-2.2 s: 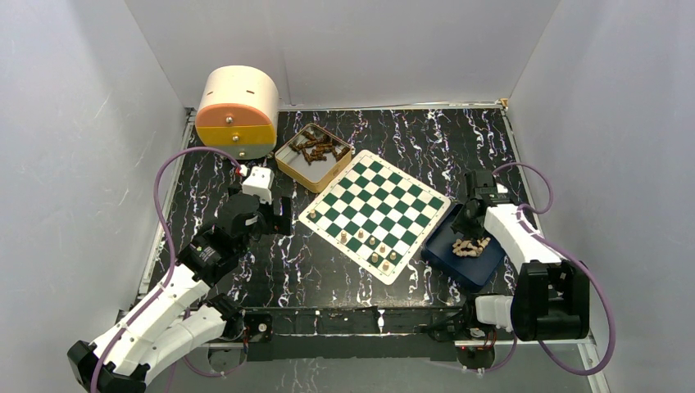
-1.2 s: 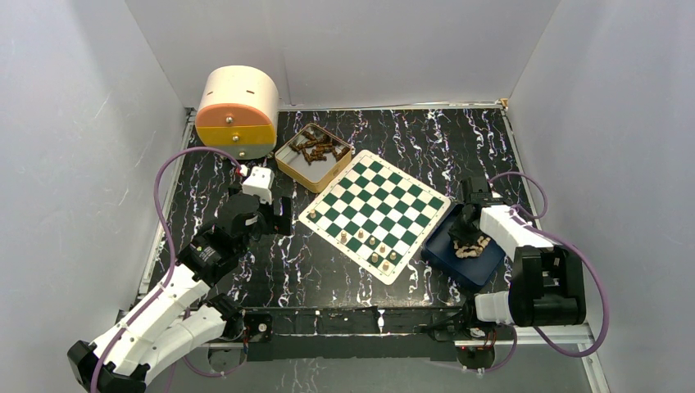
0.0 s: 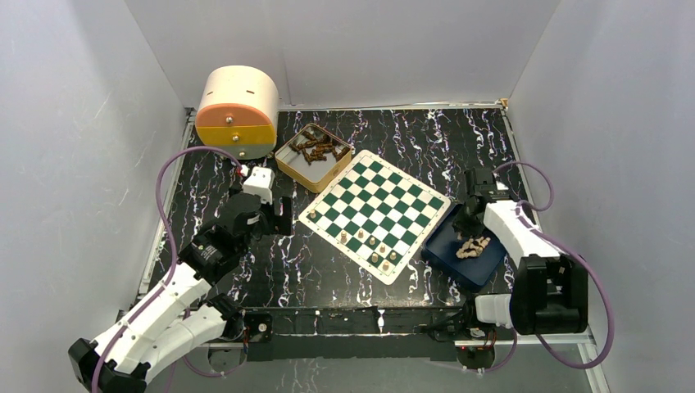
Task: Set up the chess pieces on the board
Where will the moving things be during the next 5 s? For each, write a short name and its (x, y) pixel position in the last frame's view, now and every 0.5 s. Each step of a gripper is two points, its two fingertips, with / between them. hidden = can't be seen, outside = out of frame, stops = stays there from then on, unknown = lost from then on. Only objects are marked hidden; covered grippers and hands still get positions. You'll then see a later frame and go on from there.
light wooden pawn: (459, 236) (436, 220) (407, 208) (388, 194) (386, 191) (386, 191) (378, 193) (369, 196) (362, 198) hidden hidden
robot's left gripper: (258, 205)/(292, 211) (280, 199)/(307, 200) (315, 190)/(335, 187) (353, 188)/(371, 187) (370, 187)/(383, 186) (378, 191)/(388, 190) (382, 190)/(385, 190) (380, 195)/(383, 195) (346, 203)/(349, 204) (324, 211)/(327, 212) (333, 212)/(336, 212)
robot's right gripper: (459, 231)/(463, 233) (445, 207)/(449, 211) (405, 204)/(407, 208) (388, 189)/(388, 194) (384, 185)/(385, 189) (383, 183)/(384, 188) (383, 183)/(384, 188) (386, 191)/(389, 203) (392, 207)/(402, 211) (397, 209)/(419, 211) (401, 213)/(428, 215)

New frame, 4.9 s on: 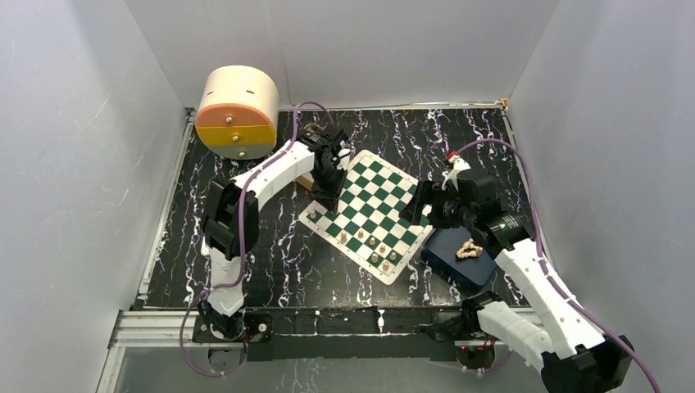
robot's left gripper: (332, 212)/(335, 212) (345, 218)/(348, 219) (348, 226)/(351, 227) (346, 227)/(349, 228) (347, 227)/(351, 228) (347, 228)/(351, 230) (348, 225)/(355, 227) (346, 196)/(360, 201) (314, 186)/(343, 198) (287, 203)/(318, 213) (279, 207)/(312, 219)
robot's right gripper: (401, 213)/(427, 215) (404, 212)/(431, 214) (406, 213)/(433, 215) (406, 213)/(434, 215) (407, 213)/(434, 215) (407, 213)/(435, 215) (407, 213)/(435, 215) (412, 211)/(441, 221) (435, 209)/(462, 224) (458, 229)/(468, 236) (472, 236)/(478, 242)

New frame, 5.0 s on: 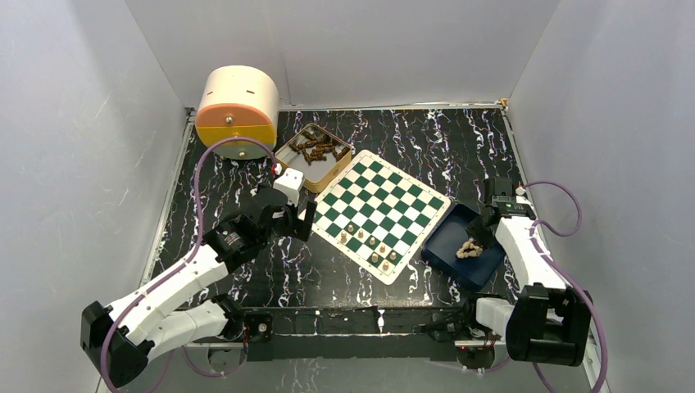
light wooden pawn: (469, 246) (469, 246) hidden (464, 239) (455, 218) (447, 213) (426, 200) (411, 197) (406, 186) stops
light wooden pawn: (472, 245) hidden hidden (464, 240) (455, 219) (447, 216) (427, 203) (412, 199) (407, 189) stops
light wooden chess piece: (466, 249) (466, 249) (465, 251) (463, 241) (455, 221) (447, 220) (428, 217) (414, 213) (407, 205) stops
robot's left gripper: (279, 207)/(311, 219) (278, 205)/(310, 218) (278, 205)/(309, 218) (279, 206)/(310, 218) (298, 202)/(327, 210) (325, 202)/(350, 206) (348, 204)/(367, 208) (364, 208)/(377, 205) (382, 193)/(386, 183) (389, 187)/(389, 176) (394, 187)/(393, 175)
robot's right gripper: (472, 236)/(477, 242) (466, 240)/(473, 246) (465, 245)/(469, 249) (470, 228)/(474, 231) (455, 209)/(460, 211) (445, 208)/(450, 209) (423, 205)/(426, 205) (408, 202)/(411, 202) (403, 192)/(405, 191) stops

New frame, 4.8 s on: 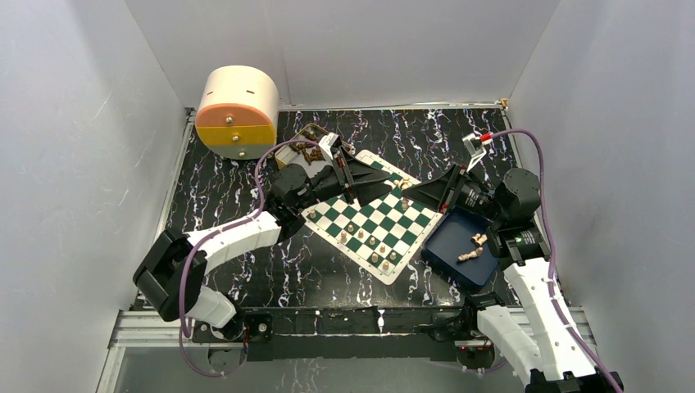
light wooden pawn: (403, 185) (399, 185) (397, 185) (397, 185) (395, 186) (371, 174) hidden hidden hidden hidden hidden
robot's left gripper: (392, 186)/(391, 174) (396, 186)/(394, 175) (396, 184)/(394, 174) (396, 182)/(394, 177) (395, 184)/(395, 181) (362, 167)/(365, 167) (327, 196)/(331, 197) (334, 209)/(338, 209) (339, 213)/(342, 213) stops

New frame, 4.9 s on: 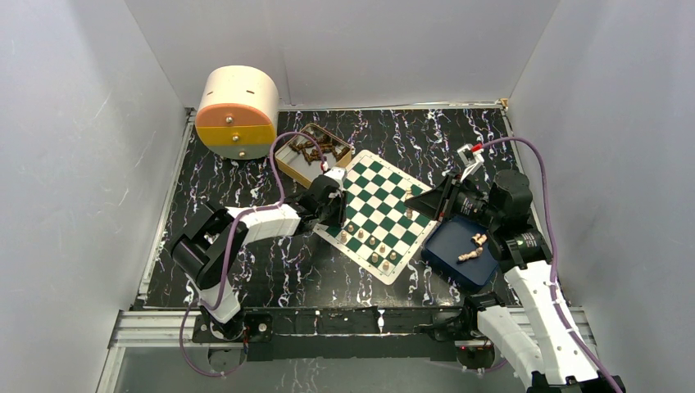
light wooden pawn: (408, 195) (408, 195) (401, 201) (392, 201) (388, 203) (388, 204) (388, 204) (389, 204) (389, 204) hidden hidden
light wooden chess piece: (409, 213) (409, 213) (403, 218) (395, 218) (391, 219) (391, 219) (391, 219) hidden hidden hidden hidden
robot's left gripper: (336, 215)/(345, 217) (338, 197)/(352, 199) (372, 183)/(383, 182) (384, 191)/(392, 187) (386, 199)/(392, 195) (388, 201)/(392, 199) (388, 202)/(390, 201) (388, 199)/(390, 198) (380, 190)/(382, 190) (337, 176)/(340, 176) (329, 197)/(333, 198)
robot's right gripper: (406, 200)/(408, 199) (405, 201)/(408, 200) (399, 207)/(401, 206) (390, 208)/(392, 207) (386, 208)/(388, 207) (385, 209)/(387, 208) (385, 208)/(387, 207) (384, 213)/(389, 211) (387, 215)/(389, 215) (389, 220)/(391, 219) (390, 222)/(393, 221)

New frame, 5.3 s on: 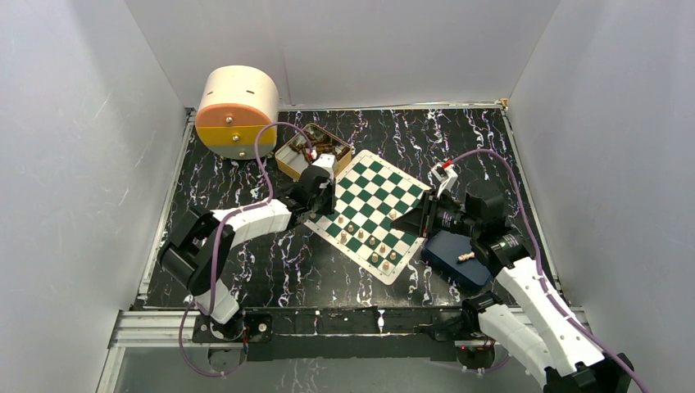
light wooden chess piece: (394, 216) (394, 216) (394, 216) (394, 216) (394, 216) (394, 216) (394, 215) (390, 217) (374, 224) (360, 234) (356, 232)
robot's left gripper: (330, 202)/(334, 202) (330, 208)/(334, 209) (330, 207)/(335, 208) (329, 208)/(336, 209) (328, 208)/(336, 210) (328, 209)/(336, 210) (328, 209)/(336, 211) (337, 179)/(350, 185) (349, 203)/(352, 227) (354, 217)/(350, 244) (358, 230)/(352, 252)
robot's right gripper: (391, 222)/(393, 221) (391, 222)/(394, 221) (391, 222)/(394, 221) (391, 222)/(393, 221) (391, 222)/(393, 221) (391, 221)/(393, 220) (391, 221)/(393, 220) (387, 220)/(390, 220) (372, 231)/(374, 232) (358, 242)/(359, 243) (353, 238)/(355, 239)

